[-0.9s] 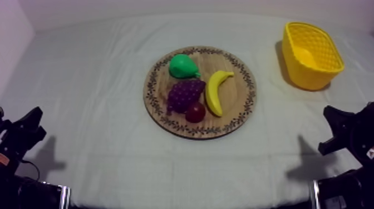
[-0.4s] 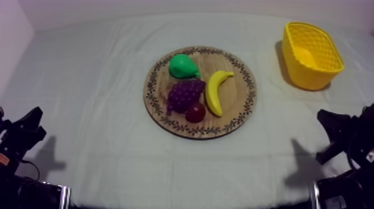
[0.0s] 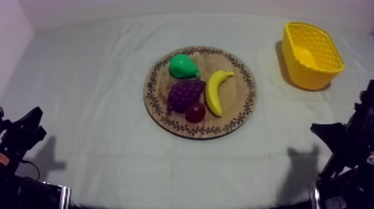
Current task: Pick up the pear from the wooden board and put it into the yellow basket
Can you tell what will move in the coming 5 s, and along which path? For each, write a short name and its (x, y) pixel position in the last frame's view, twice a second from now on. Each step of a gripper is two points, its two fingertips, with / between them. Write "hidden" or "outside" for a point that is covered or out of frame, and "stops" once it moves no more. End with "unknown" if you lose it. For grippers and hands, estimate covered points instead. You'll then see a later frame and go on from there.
green pear: (183, 67) (183, 67) (183, 67) (183, 67) (183, 67) (183, 67) (183, 67) (184, 67) (187, 63) (196, 42) (220, 10)
robot's right gripper: (318, 123)/(318, 123) (310, 90)/(310, 89) (264, 44)/(264, 44) (204, 19)/(206, 15) (189, 35)/(199, 9) (181, 52)/(194, 18) (172, 75)/(184, 45) (171, 77)/(183, 51) (173, 74)/(182, 54) (180, 49)/(191, 27) (201, 9)/outside

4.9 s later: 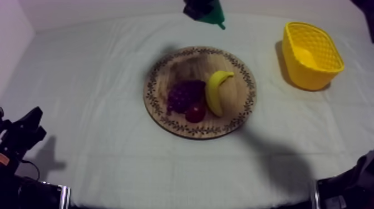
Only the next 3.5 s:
green pear: (209, 12) (264, 1) (320, 1) (315, 31) (310, 61) (312, 59) stops
robot's right gripper: (193, 14)/outside outside outside (311, 33)/(329, 31) (303, 46)/(325, 42) (308, 25)/(333, 24) outside (336, 14)/(346, 15)

